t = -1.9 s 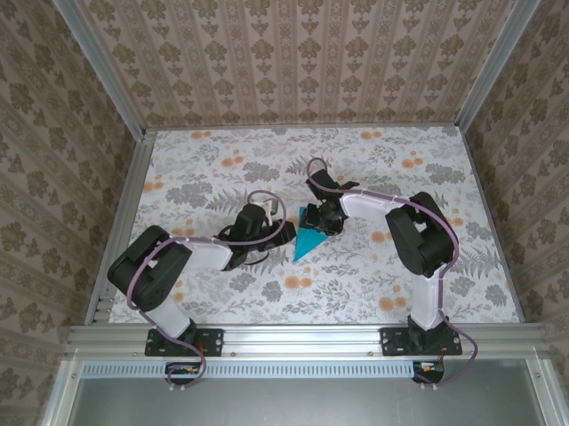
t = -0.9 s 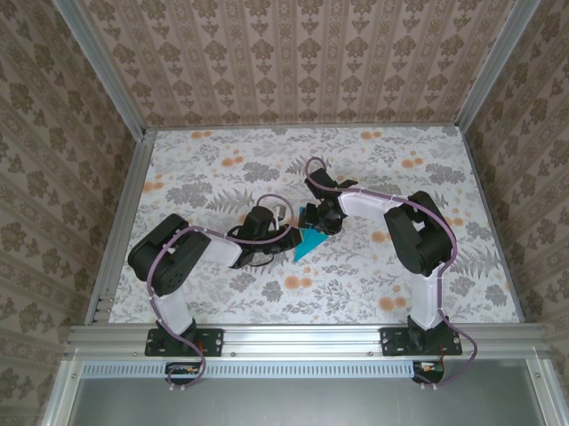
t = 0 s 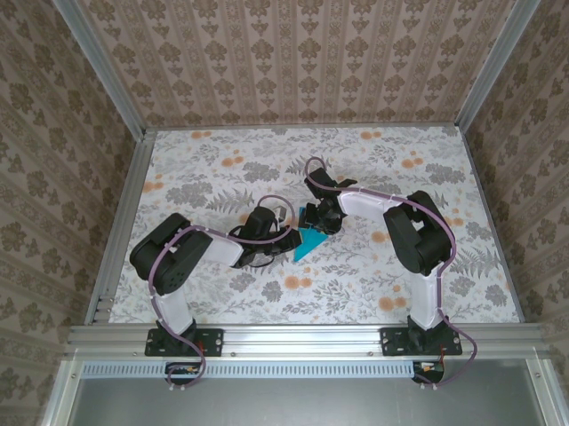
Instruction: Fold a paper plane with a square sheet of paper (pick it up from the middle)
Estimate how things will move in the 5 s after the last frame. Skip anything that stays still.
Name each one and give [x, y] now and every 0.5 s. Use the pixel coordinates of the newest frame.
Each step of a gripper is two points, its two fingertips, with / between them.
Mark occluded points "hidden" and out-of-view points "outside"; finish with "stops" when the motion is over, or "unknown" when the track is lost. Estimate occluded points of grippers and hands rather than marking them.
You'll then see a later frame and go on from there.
robot's right gripper: [305, 228]/[320, 232] [303, 224]/[318, 228] [305, 223]/[308, 224] [303, 233]/[303, 233] [305, 234]/[305, 234] [309, 231]/[309, 231] [311, 220]/[311, 220] [316, 211]/[316, 211] [321, 206]/[321, 207] [317, 207]/[318, 207] [307, 225]/[307, 226]

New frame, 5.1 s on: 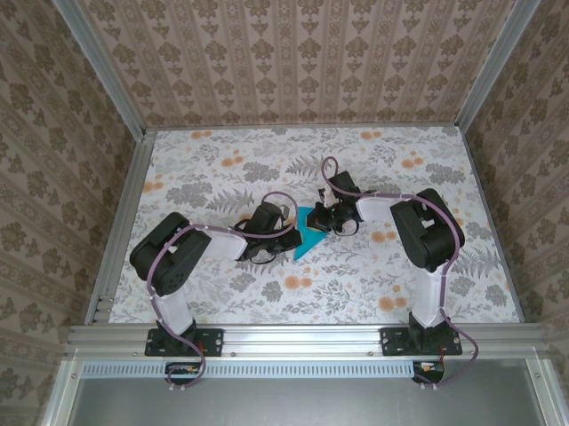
robot's right gripper: [307, 226]/[308, 226] [314, 217]/[315, 217] [324, 204]/[325, 204] [315, 210]/[317, 211] [307, 230]/[308, 230] [304, 225]/[305, 225] stops

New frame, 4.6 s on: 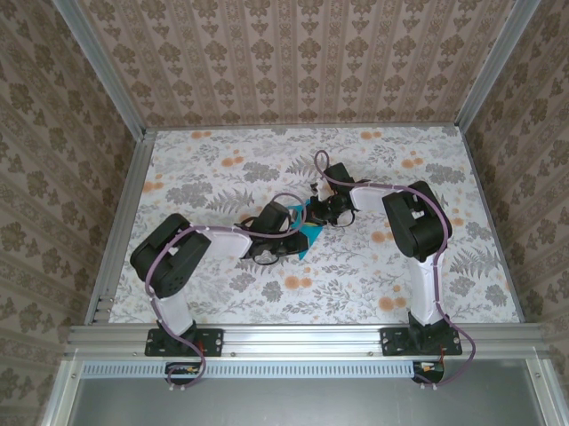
robot's left gripper: [303, 247]/[307, 247] [304, 252]/[305, 252] [303, 257]/[303, 256] [300, 265]/[301, 265] [296, 243]/[297, 243] [302, 238]/[303, 237] [300, 241]/[300, 241] [301, 240]/[303, 239] [304, 238]/[306, 238] [303, 249]/[305, 249] [299, 260]/[301, 260]

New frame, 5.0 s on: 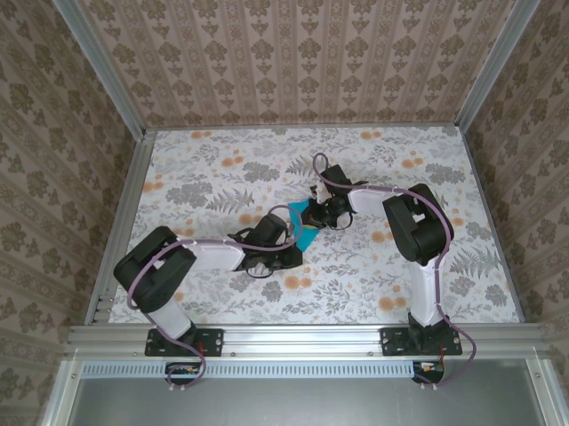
turquoise folded paper: [304, 222] [305, 223] [304, 222] [303, 221] [302, 220] [296, 202] [291, 189] [290, 189] [285, 189] [276, 190] [262, 194]
robot's left gripper: [299, 261]/[301, 260] [273, 232]/[280, 229] [273, 237]/[282, 234] [273, 237]/[282, 233] [270, 237]/[280, 232] [266, 222]/[281, 211] [277, 208]/[286, 198] [282, 196]/[285, 192] [284, 197]/[284, 197] [268, 194]/[268, 194] [257, 205]/[257, 205]
robot's right gripper: [302, 224]/[303, 225] [299, 211]/[307, 213] [304, 217]/[313, 220] [299, 218]/[306, 221] [299, 217]/[299, 218] [294, 197]/[294, 197] [290, 186]/[290, 186] [290, 187]/[290, 187] [295, 189]/[298, 194] [329, 183]/[344, 189] [359, 194]/[379, 202]

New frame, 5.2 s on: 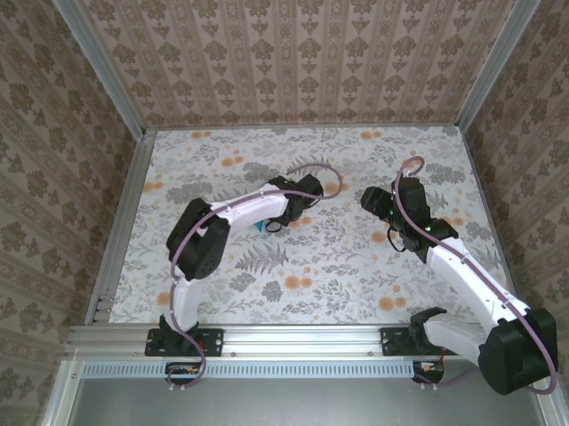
turquoise folded paper: [268, 201] [271, 211] [271, 215] [270, 215] [270, 215] [272, 215] [277, 218] [279, 218] [281, 218] [289, 218] [295, 217]
robot's left gripper: [264, 208]/[264, 208] [278, 220]/[284, 223] [275, 208]/[290, 209] [230, 219]/[248, 212] [227, 225]/[243, 216] [236, 225]/[251, 216] [253, 232]/[267, 224] [263, 228]/[272, 223] [268, 223]/[272, 220] [272, 220]/[272, 220] [281, 215]/[281, 215]
robot's right gripper: [368, 195]/[388, 204] [374, 196]/[394, 207] [356, 199]/[375, 207] [276, 221]/[285, 220] [267, 227]/[274, 226] [278, 223]/[284, 223] [284, 227]/[289, 227] [287, 226]/[291, 226] [288, 226]/[293, 226] [290, 225]/[300, 225] [296, 227]/[309, 220]

